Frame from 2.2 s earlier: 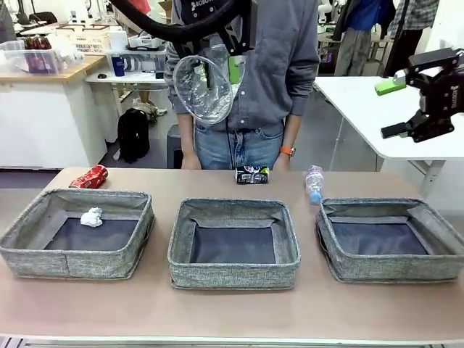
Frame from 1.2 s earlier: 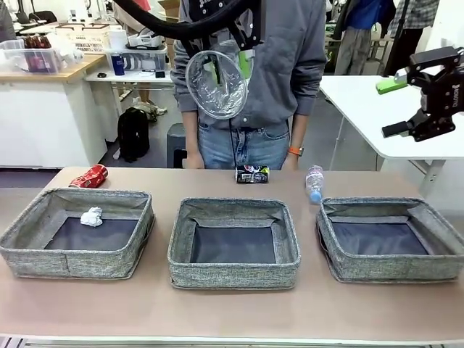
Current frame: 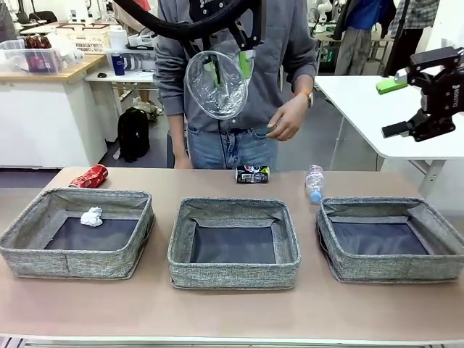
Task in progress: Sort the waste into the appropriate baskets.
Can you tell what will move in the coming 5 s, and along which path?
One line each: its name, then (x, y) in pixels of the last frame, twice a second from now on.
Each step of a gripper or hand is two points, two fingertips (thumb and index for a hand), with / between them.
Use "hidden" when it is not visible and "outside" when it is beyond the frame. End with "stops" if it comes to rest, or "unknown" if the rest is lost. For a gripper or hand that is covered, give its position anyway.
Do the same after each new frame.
clear plastic cup: (218, 80) (218, 80) (219, 80) (249, 99) (330, 150) (386, 187) (392, 194) (390, 220) (384, 233) stops
hand on the left: (190, 177)/(185, 186) (190, 176)/(185, 185) (191, 176)/(186, 185) (192, 176)/(186, 185) (193, 176)/(187, 184) (194, 176)/(188, 185) outside outside outside (185, 176)/(179, 185) (174, 176)/(169, 185)
hand on the right: (268, 126)/(267, 136) (301, 150)/(318, 164) (328, 169)/(359, 186) (329, 166)/(360, 183) (330, 167)/(360, 183) (329, 167)/(360, 184) (328, 167)/(359, 184) (327, 167)/(358, 184) (324, 162)/(355, 181) (268, 156)/(270, 160) (261, 173)/(265, 181)
robot's left gripper: (247, 80)/(225, 86) (247, 80)/(225, 86) (247, 80)/(225, 86) (267, 90)/(246, 96) (356, 154)/(337, 160) (416, 184)/(397, 191) (414, 192)/(393, 198) (419, 186)/(384, 196) (416, 181)/(374, 193) (384, 185)/(339, 191) (303, 147)/(259, 150)
robot's right gripper: (382, 133)/(376, 91) (382, 133)/(376, 91) (382, 133)/(376, 91) (404, 136)/(396, 97) outside outside outside outside outside outside (442, 129)/(434, 89)

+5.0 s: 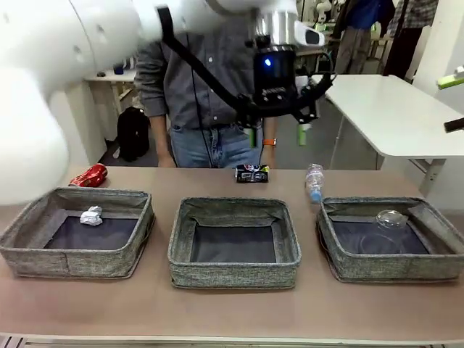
hand on the left: (174, 176)/(169, 185) (180, 176)/(175, 185) (185, 176)/(180, 185) (190, 176)/(185, 185) stops
hand on the right: (261, 173)/(265, 181) (265, 173)/(269, 182) (270, 174)/(274, 182) (273, 174)/(278, 183) (274, 175)/(278, 184) (274, 176)/(278, 185) (279, 162)/(282, 172) (285, 146)/(293, 158) (288, 143)/(312, 158) (286, 142)/(310, 157) (285, 140)/(309, 156)
robot's left gripper: (303, 147)/(259, 150) (206, 167)/(160, 158) (183, 135)/(139, 154) (162, 101)/(146, 144) (163, 109)/(146, 150) stops
robot's right gripper: (442, 129)/(434, 89) (389, 139)/(375, 102) (354, 154)/(336, 119) (299, 124)/(295, 82) (296, 128)/(292, 86) (297, 128)/(293, 86) (297, 128)/(293, 86) (297, 128)/(293, 86) (297, 128)/(293, 86) (301, 143)/(289, 109) (322, 139)/(302, 117)

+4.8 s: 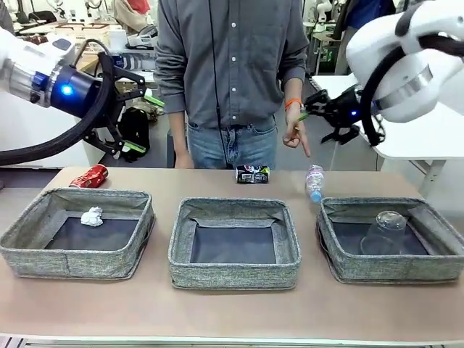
plastic bottle with blue cap: (315, 183) (315, 183) (315, 183) (315, 183) (315, 183) (315, 183) (316, 183) (318, 182) (317, 176) (312, 163) (307, 151)
hand on the left: (192, 174)/(186, 183) (192, 174)/(187, 182) (193, 173)/(187, 182) (193, 173)/(187, 182) (193, 174)/(187, 182) (192, 174)/(186, 183) (192, 174)/(186, 183) (192, 174)/(186, 183) (190, 174)/(184, 183) (184, 175)/(179, 184) (179, 176)/(173, 184)
hand on the right: (285, 141)/(309, 157) (285, 140)/(309, 156) (285, 139)/(309, 155) (284, 140)/(307, 155) (283, 141)/(306, 155) (283, 141)/(305, 155) (282, 141)/(305, 156) (282, 141)/(305, 157) (279, 145)/(299, 160) (271, 155)/(285, 168) (262, 165)/(270, 176)
robot's right gripper: (318, 142)/(299, 120) (330, 156)/(306, 137) (361, 168)/(331, 162) (342, 170)/(314, 165) (336, 185)/(309, 179) (331, 187)/(308, 181) (321, 191)/(311, 189) (321, 188)/(313, 186) (328, 181)/(321, 179) (315, 151)/(307, 148) (320, 154)/(312, 151)

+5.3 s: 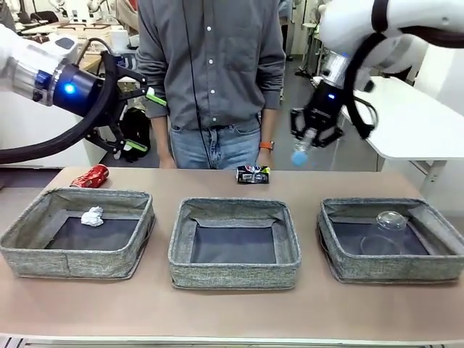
plastic bottle with blue cap: (304, 144) (271, 112) (238, 80) (233, 72) (236, 70) (235, 70) (235, 70) (235, 70) (237, 70) (248, 70) (357, 96)
hand on the left: (175, 176)/(170, 185) (179, 176)/(174, 185) (183, 177)/(178, 186) (188, 177)/(182, 185) (193, 176)/(187, 185) stops
hand on the right: (257, 171)/(262, 181) (260, 172)/(265, 181) (263, 172)/(268, 181) (267, 174)/(271, 183) (271, 175)/(276, 184) (269, 171)/(273, 181) (275, 164)/(281, 176) (307, 153)/(322, 167) (309, 164)/(336, 181) stops
robot's right gripper: (302, 156)/(294, 152) (233, 119)/(223, 116) (234, 93)/(222, 91) (241, 81)/(229, 80) (241, 83)/(229, 82) (241, 83)/(229, 82) (241, 83)/(229, 82) (241, 83)/(229, 82) (241, 83)/(229, 82) (249, 83)/(237, 82) (371, 103)/(358, 104)

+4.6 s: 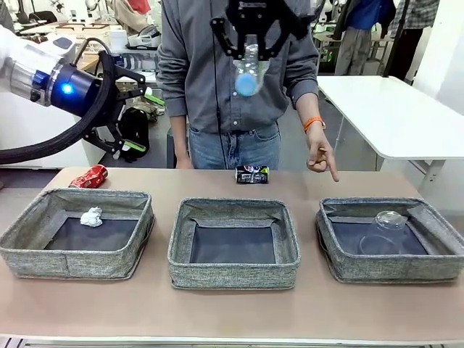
plastic bottle with blue cap: (250, 70) (384, 102) (394, 173) (372, 186) (369, 198) (354, 230) (359, 232) (354, 231) stops
hand on the left: (192, 176)/(186, 185) (193, 176)/(187, 185) (192, 176)/(186, 185) (192, 176)/(186, 185) (192, 176)/(186, 185) (191, 176)/(185, 185) (187, 176)/(181, 185) (177, 177)/(171, 185) (173, 177)/(168, 186) (177, 176)/(171, 185) (185, 172)/(179, 179)
hand on the right: (310, 164)/(338, 181) (312, 165)/(340, 182) (312, 165)/(340, 182) (312, 165)/(340, 181) (313, 164)/(341, 182) (302, 156)/(317, 168) (280, 143)/(271, 146) (264, 165)/(264, 172) (259, 174)/(263, 182) (261, 174)/(266, 183) (267, 175)/(271, 183)
robot's right gripper: (263, 83)/(251, 83) (393, 119)/(380, 119) (399, 182)/(389, 181) (375, 197)/(365, 193) (389, 197)/(359, 186) (391, 197)/(357, 184) (391, 191)/(354, 177) (297, 146)/(273, 116) (281, 140)/(261, 108) stops

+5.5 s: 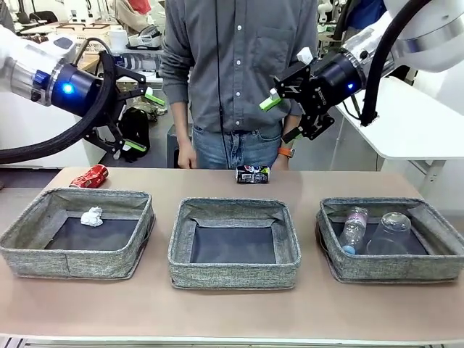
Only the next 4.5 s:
hand on the left: (194, 168)/(188, 174) (150, 147)/(139, 151) (127, 148)/(111, 159) (125, 148)/(110, 159) (130, 151)/(109, 159) (134, 153)/(109, 159) (135, 154)/(111, 161) stops
robot's left gripper: (163, 106)/(145, 147) (163, 106)/(145, 147) (163, 106)/(145, 147) (163, 106)/(145, 147) (120, 118)/(92, 147) (58, 138)/(12, 142) (52, 141)/(4, 140) (78, 154)/(41, 152) (96, 166)/(66, 164) (101, 177)/(72, 177)

